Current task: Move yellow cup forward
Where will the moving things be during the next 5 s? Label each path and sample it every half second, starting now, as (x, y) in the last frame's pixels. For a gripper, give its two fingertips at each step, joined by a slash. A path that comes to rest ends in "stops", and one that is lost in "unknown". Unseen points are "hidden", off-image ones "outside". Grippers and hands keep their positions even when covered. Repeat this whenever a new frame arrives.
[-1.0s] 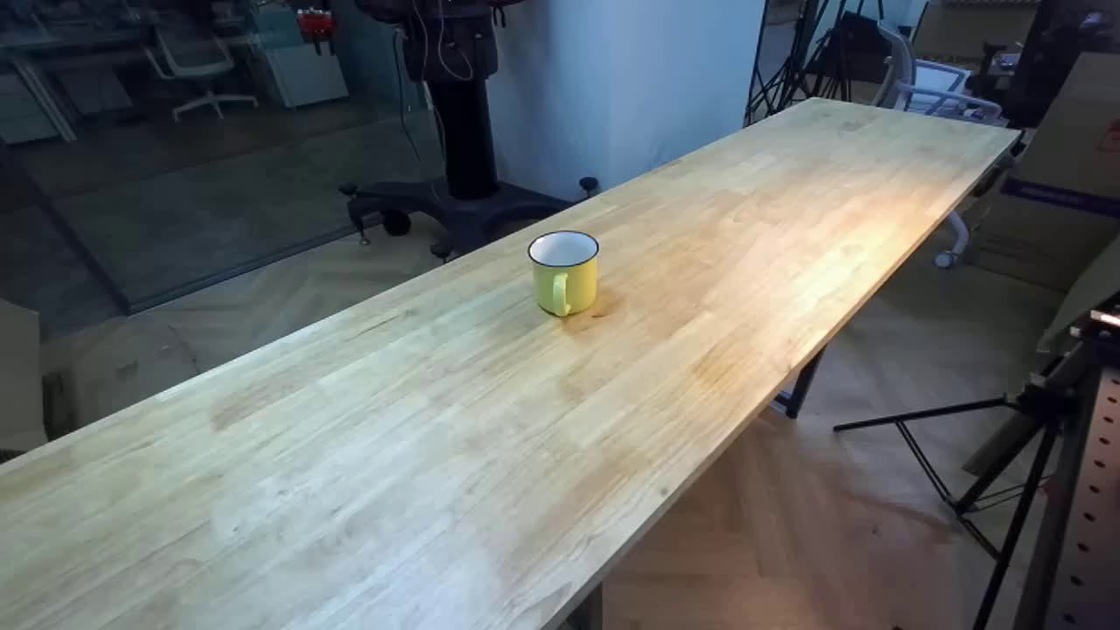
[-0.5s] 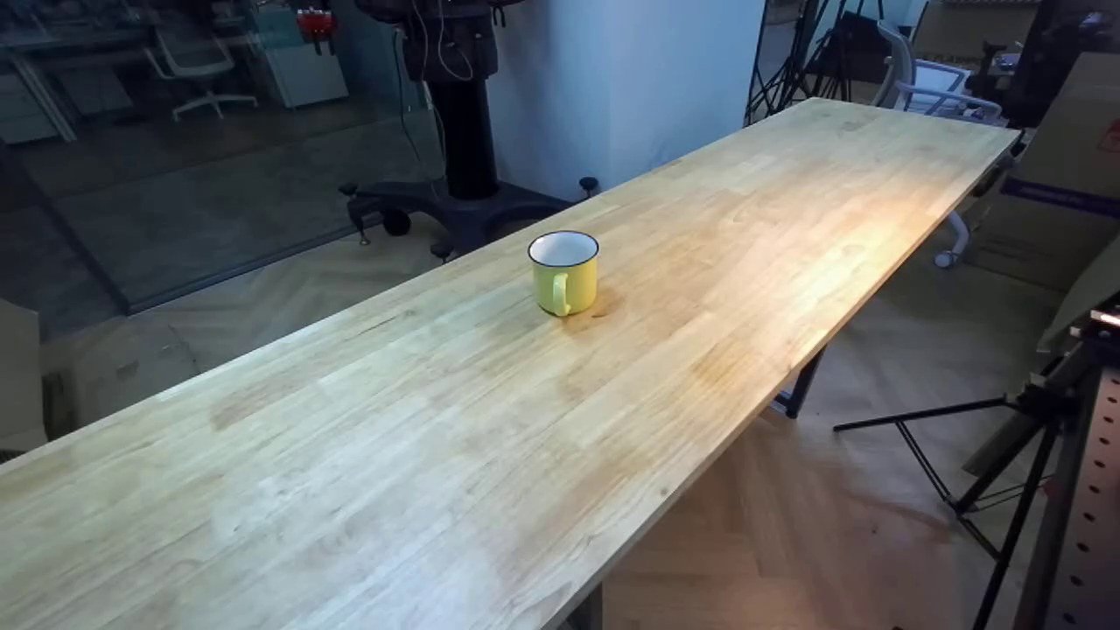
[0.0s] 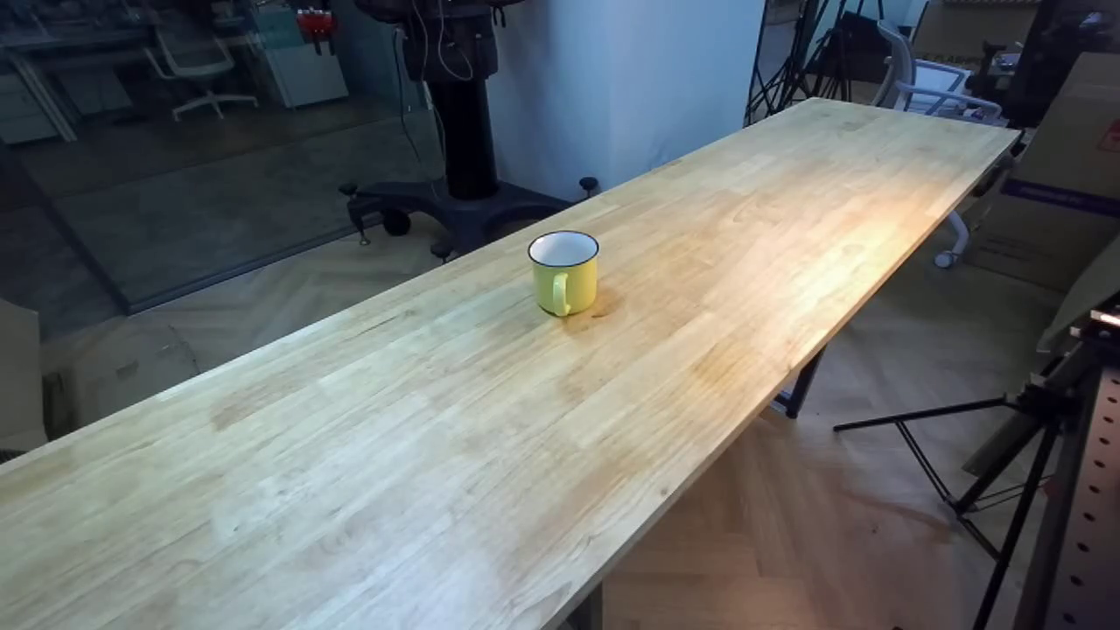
gripper: outside outside (736, 8)/(653, 15) (729, 90)/(665, 111) (718, 103)/(658, 126) (661, 149)/(622, 181) (608, 170)/(582, 201) (575, 190)/(532, 214) (572, 197)/(531, 223) (566, 227)/(527, 256) (570, 246)/(532, 276)

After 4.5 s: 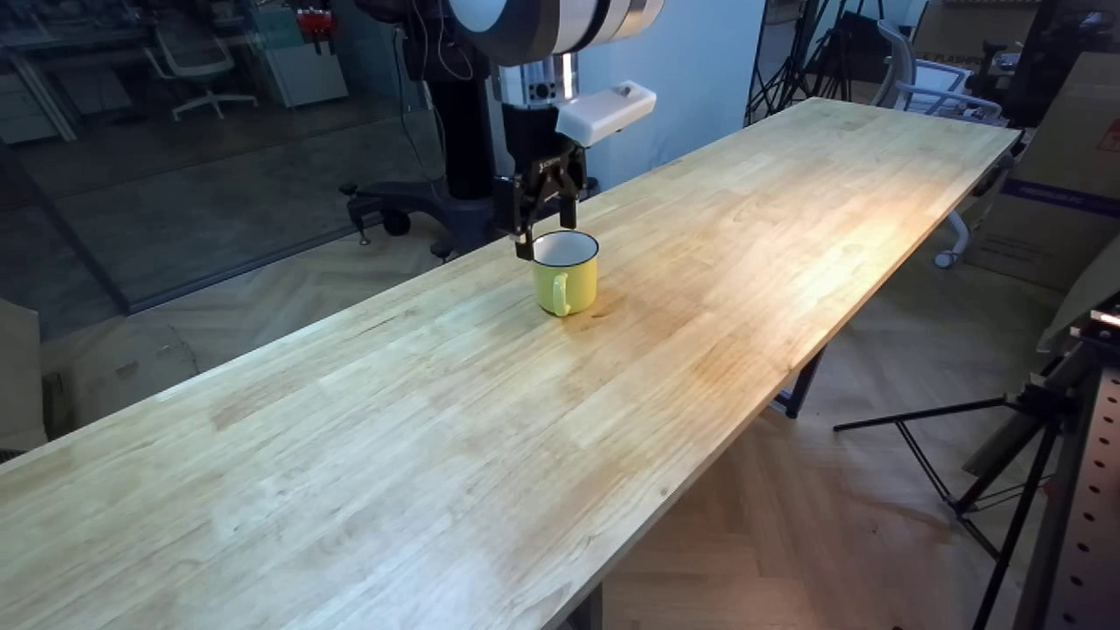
yellow cup: (563, 273) (563, 273) (563, 273) (563, 273) (559, 273) (561, 274) (577, 294) (597, 332) (604, 354) stops
gripper: (566, 228)/(527, 258) (570, 247)/(532, 277) (562, 261)/(533, 287) (550, 276)/(540, 286) (546, 283)/(543, 287) (547, 284)/(543, 287) (563, 303)/(559, 307) (573, 345)/(567, 350) (582, 360)/(576, 365) (589, 353)/(577, 363) (599, 316)/(556, 349)

